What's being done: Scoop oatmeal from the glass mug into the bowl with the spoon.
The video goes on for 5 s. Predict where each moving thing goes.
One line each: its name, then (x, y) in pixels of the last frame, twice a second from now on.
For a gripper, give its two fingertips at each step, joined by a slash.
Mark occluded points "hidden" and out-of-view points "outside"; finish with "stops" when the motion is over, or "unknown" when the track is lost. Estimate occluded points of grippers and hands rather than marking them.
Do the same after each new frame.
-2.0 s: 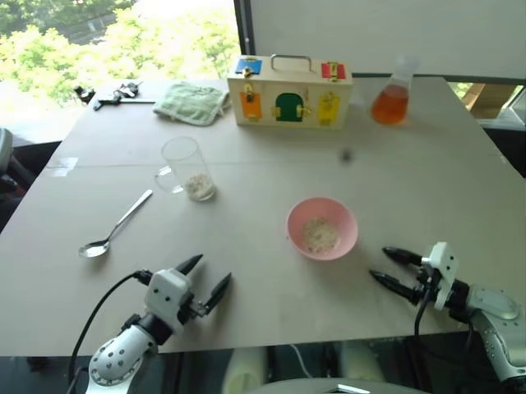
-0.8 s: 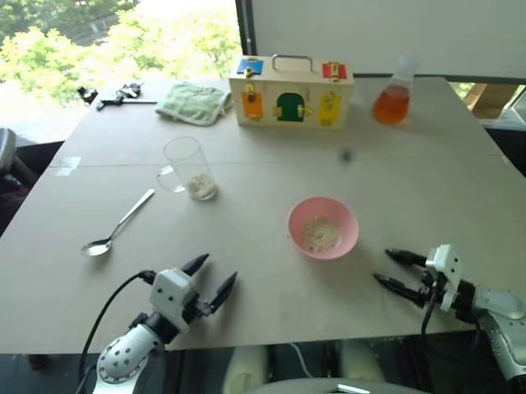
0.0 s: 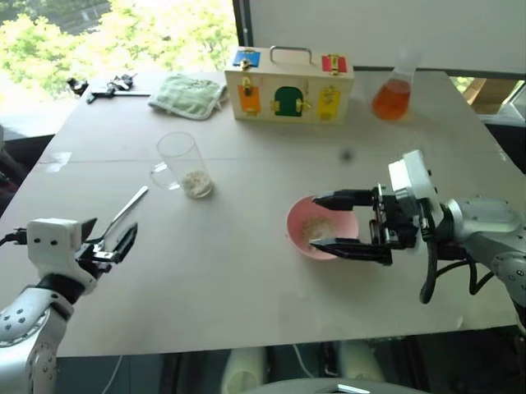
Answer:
metal spoon: (110, 224) (110, 224) (109, 225) (143, 252) (214, 228) (256, 207) (264, 204) (268, 204) (277, 178) (265, 157) (265, 143)
left gripper: (97, 218)/(136, 222) (81, 231)/(118, 236) (100, 218)/(117, 224) (141, 248)/(148, 252) (214, 225)/(218, 228) (254, 206)/(259, 209) (262, 204)/(267, 207) (255, 206)/(270, 217) (178, 201)/(207, 208) (109, 195)/(143, 196) (108, 185)/(136, 185)
right gripper: (311, 200)/(309, 242) (303, 204)/(299, 241) (301, 195)/(295, 231) (303, 197)/(295, 229) (285, 202)/(273, 223) (269, 178)/(264, 183) (270, 171)/(267, 173) (275, 171)/(272, 173) (291, 144)/(287, 147) (278, 115)/(275, 119) (277, 101)/(274, 104)

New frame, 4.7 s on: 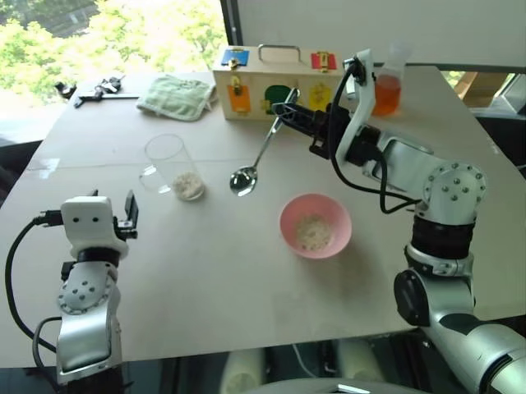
metal spoon: (262, 147) (266, 141) (270, 135) (270, 118) (266, 129) (268, 163) (274, 163) (283, 151) (290, 141) (296, 136) (300, 132)
glass mug with oatmeal: (173, 168) (174, 171) (175, 174) (190, 176) (245, 176) (263, 176) (265, 176) (265, 176) (265, 175) stops
left gripper: (98, 190)/(131, 190) (115, 181)/(138, 182) (131, 173)/(145, 175) (161, 165)/(167, 168) (219, 159)/(224, 163) (241, 153)/(246, 157) (245, 151)/(250, 155) stops
right gripper: (275, 104)/(271, 108) (279, 98)/(276, 101) (283, 92)/(280, 95) (281, 75)/(278, 79) (264, 96)/(260, 101) (264, 136)/(259, 141) (278, 135)/(274, 139) (297, 120)/(293, 123) (309, 109)/(305, 113) (317, 106)/(313, 109) (325, 102)/(321, 105)

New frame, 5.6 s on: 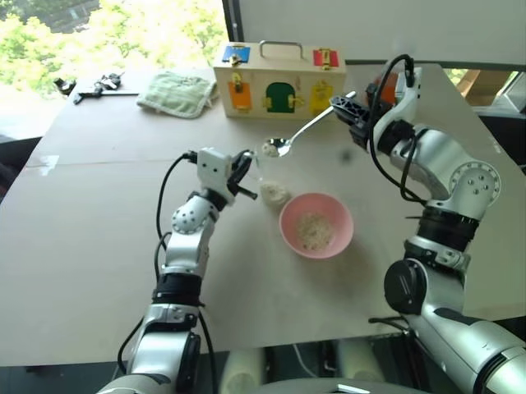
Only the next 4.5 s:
metal spoon: (305, 127) (302, 123) (323, 136) (341, 186) (341, 175) (336, 146) (331, 117) (295, 135) (274, 168) (273, 170)
left gripper: (248, 150)/(252, 154) (248, 150)/(252, 154) (245, 150)/(250, 154) (244, 149)/(249, 152) (245, 149)/(250, 152) (246, 149)/(251, 153) (247, 149)/(252, 154) (246, 151)/(251, 155) (240, 155)/(249, 162) (232, 158)/(250, 172)
right gripper: (334, 98)/(330, 101) (332, 92)/(328, 95) (354, 104)/(350, 107) (361, 155)/(357, 158) (359, 142)/(355, 145) (356, 111)/(352, 114) (353, 80)/(348, 83) (316, 83)/(311, 86) (313, 99)/(308, 103) (350, 100)/(346, 103)

